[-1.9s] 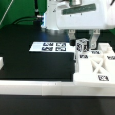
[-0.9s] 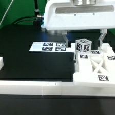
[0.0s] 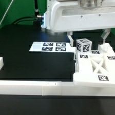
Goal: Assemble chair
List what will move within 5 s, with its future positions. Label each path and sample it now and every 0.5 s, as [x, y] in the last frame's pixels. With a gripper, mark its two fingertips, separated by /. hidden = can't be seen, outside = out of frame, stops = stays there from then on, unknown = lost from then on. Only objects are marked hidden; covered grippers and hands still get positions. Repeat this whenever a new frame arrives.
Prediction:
white chair frame: [97, 68] [97, 68] [97, 67] [97, 67] [93, 67] [86, 68] [82, 68] stops
white tagged cube nut: [84, 46] [84, 46] [84, 46] [84, 46] [82, 46] [79, 46] [77, 46] stops
gripper: [76, 46]/[98, 44] [74, 46]/[95, 43] [75, 47]/[90, 44] [79, 45]/[89, 45] [78, 45]/[88, 46] [74, 44]/[84, 46] [71, 40]/[93, 42] [70, 39]/[93, 40] [73, 34]/[94, 33] [76, 36]/[96, 36] [74, 45]/[93, 45]

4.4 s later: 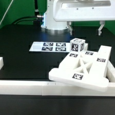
white tagged cube nut: hidden hidden hidden hidden hidden hidden [88, 31] [91, 32] [100, 32] [104, 34] [104, 38]
gripper: [75, 35]/[96, 35] [75, 43]/[93, 43] [74, 45]/[93, 46] [73, 53]/[90, 54] [72, 54]/[89, 56] [76, 55]/[84, 55] [81, 39]/[89, 39] [88, 30]/[98, 29] [91, 30]/[101, 30] [101, 33]/[112, 32] [99, 38]/[111, 37]

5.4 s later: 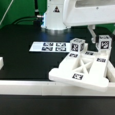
white chair frame: [82, 68] [82, 68] [82, 68] [81, 69] [81, 68] [84, 69] [87, 70] [88, 70] stops
white tagged cube nut: [77, 46] [77, 46] [76, 46] [76, 46] [77, 46] [78, 46] [79, 47] stops
white tagged cube nut: [104, 43] [104, 45] [103, 47] [103, 48] [103, 48] [104, 48] [106, 48] [106, 48] stops
gripper: [99, 42]/[110, 41] [98, 44]/[109, 43] [97, 47]/[109, 46] [97, 47]/[108, 46] [97, 47]/[109, 46] [98, 46]/[109, 47] [100, 46]/[109, 47] [98, 46]/[111, 49] [96, 45]/outside [94, 46]/outside [92, 48]/outside

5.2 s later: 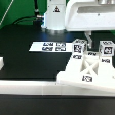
white chair frame: [88, 70] [87, 70] [88, 71] [93, 71] [95, 71] [97, 71] [98, 71] stops
white tagged cube nut: [80, 47] [79, 47] [80, 47] [82, 48] [82, 48] [83, 48] stops
white tagged cube nut: [107, 48] [106, 48] [105, 49] [108, 49] [108, 49] [110, 49] [111, 49] stops
gripper: [92, 48]/outside [99, 48]/[110, 47] [100, 48]/[111, 48] [104, 47]/[113, 48] [106, 47]/[113, 48] [109, 47]/[113, 49] [106, 47]/outside [101, 47]/outside [101, 46]/outside [99, 48]/outside [106, 48]/outside

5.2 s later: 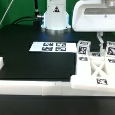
white chair frame: [99, 71] [102, 72] [104, 71] [105, 71] [105, 71] [105, 71] [105, 71] [105, 71] [104, 71] [105, 71] [105, 72]
white tagged cube nut: [84, 48] [86, 49] [87, 49] [88, 49] [87, 49] [87, 49] [87, 49] [87, 49] [86, 49] [88, 49] [88, 49]
white tagged cube nut: [112, 49] [112, 49] [113, 49] stops
gripper: [106, 48]/outside [108, 48]/outside [110, 47]/outside [112, 47]/outside [107, 46]/outside [103, 47]/outside [103, 47]/outside [103, 48]/outside [108, 48]/outside stops

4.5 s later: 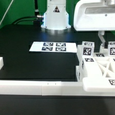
gripper: [108, 48]/outside [108, 48]/outside [110, 48]/outside [112, 48]/outside [106, 47]/outside [101, 48]/outside [101, 48]/outside [106, 49]/outside [109, 48]/outside [110, 48]/outside [111, 48]/outside

